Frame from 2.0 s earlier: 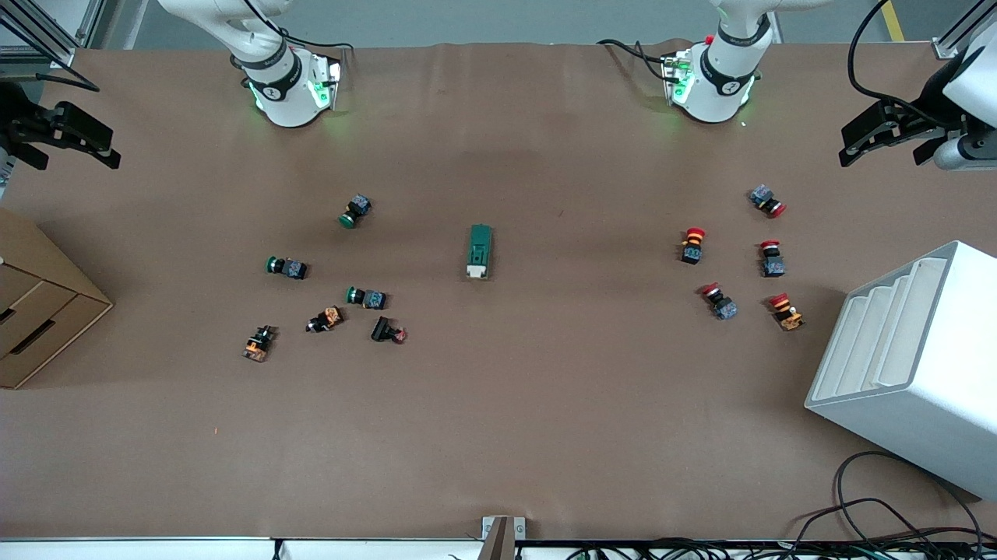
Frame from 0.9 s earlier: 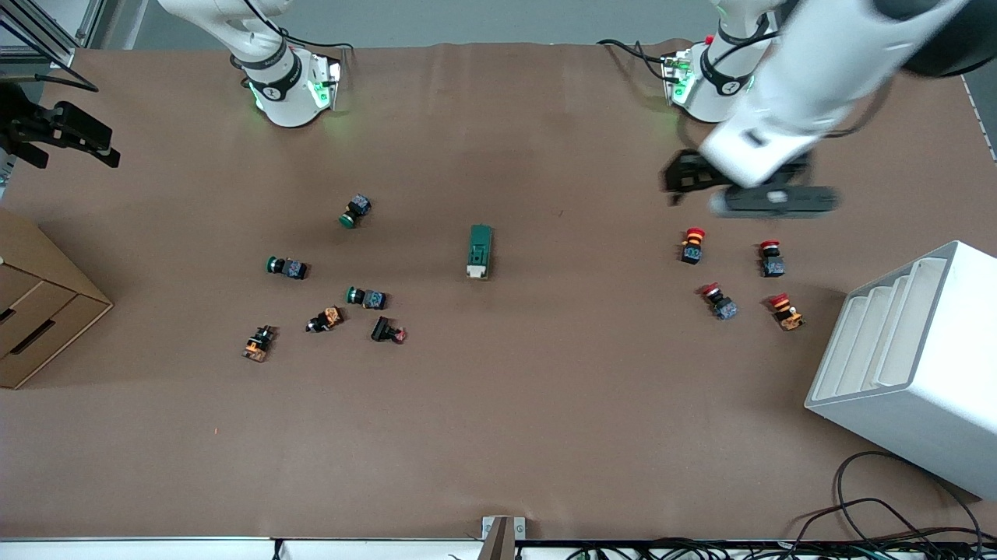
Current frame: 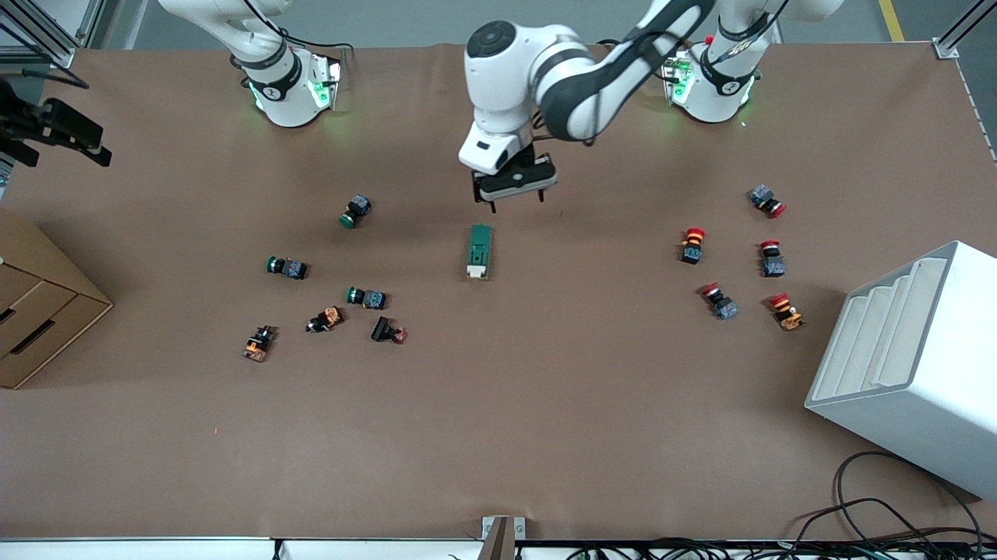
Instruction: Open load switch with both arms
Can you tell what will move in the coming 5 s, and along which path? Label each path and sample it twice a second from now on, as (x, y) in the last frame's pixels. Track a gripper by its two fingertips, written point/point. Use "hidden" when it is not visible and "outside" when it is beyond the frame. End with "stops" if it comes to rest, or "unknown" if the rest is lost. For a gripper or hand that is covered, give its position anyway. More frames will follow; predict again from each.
robot's left gripper: (495, 209)/(538, 199) (465, 204)/(504, 197) (459, 205)/(496, 201) (462, 213)/(498, 212) (462, 224)/(498, 224) stops
robot's right gripper: (41, 162)/(108, 162) (99, 231)/(156, 230) (225, 207)/(274, 230) (370, 220)/(402, 257) (441, 241)/(460, 280) (453, 247)/(467, 286) (465, 249)/(477, 286) (463, 233)/(477, 271) (464, 214)/(479, 252) (460, 204)/(476, 242) (464, 197)/(480, 235)

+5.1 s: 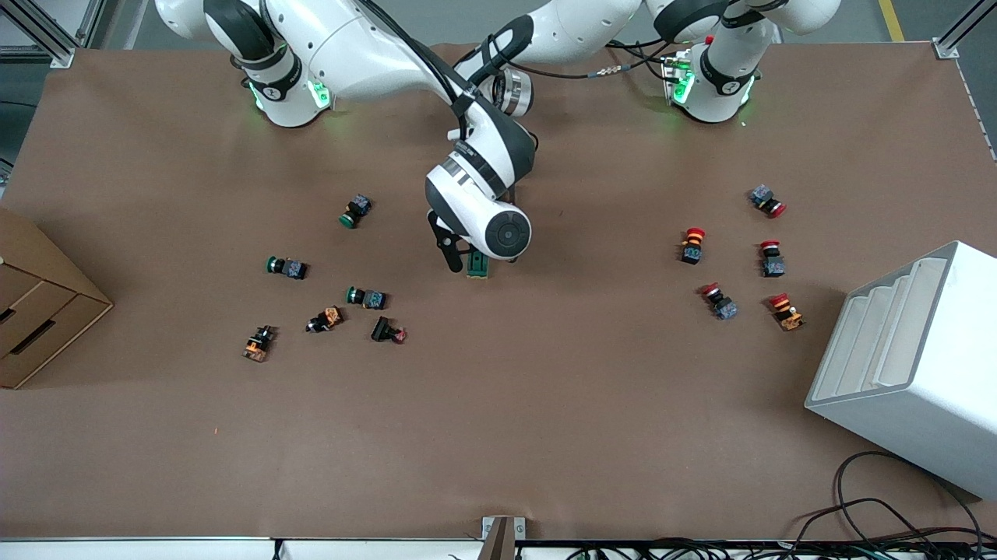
robot's left gripper: (463, 224)/(499, 226) (463, 223)/(499, 226) (463, 223)/(499, 226) (463, 223)/(499, 226) (456, 220)/(493, 220) (455, 235)/(496, 226) (515, 294)/(561, 277) (603, 342)/(655, 320) (733, 342)/(794, 321) (855, 324)/(925, 310) (879, 237)/(950, 229)
robot's right gripper: (464, 197)/(480, 234) (463, 197)/(479, 233) (464, 200)/(479, 236) (447, 228)/(468, 265) (372, 252)/(405, 287) (276, 264)/(323, 286) (194, 276)/(244, 284) (169, 278)/(223, 281) (122, 271)/(178, 269) (93, 250)/(152, 249) (80, 249)/(141, 248)

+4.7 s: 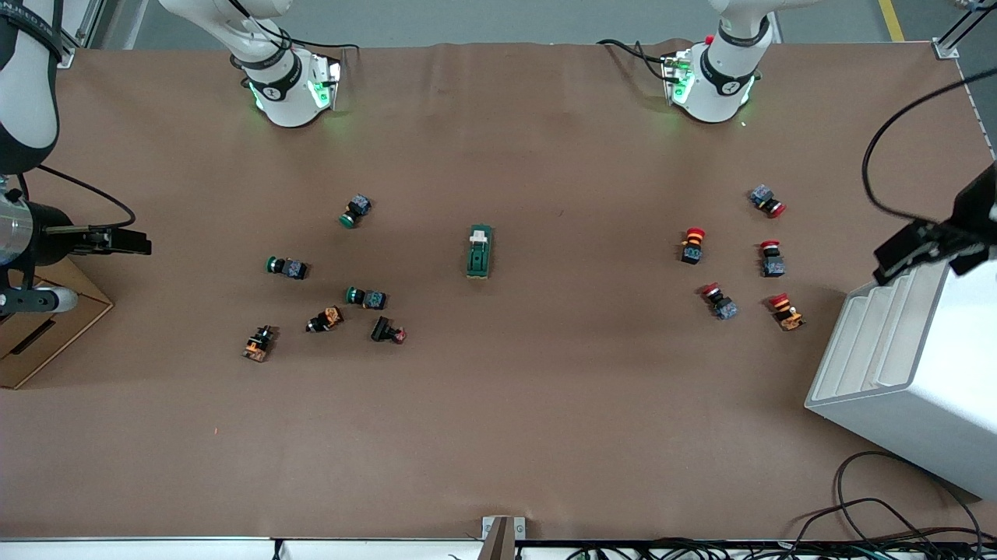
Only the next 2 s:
robot's left gripper: (882, 281)/(953, 271) (865, 211)/(935, 206) (865, 172)/(936, 172) (860, 158)/(931, 156) (859, 157)/(929, 155)
robot's right gripper: (88, 248)/(147, 248) (78, 249)/(140, 248) (74, 229)/(138, 227) (77, 205)/(141, 206) (44, 177)/(112, 181)

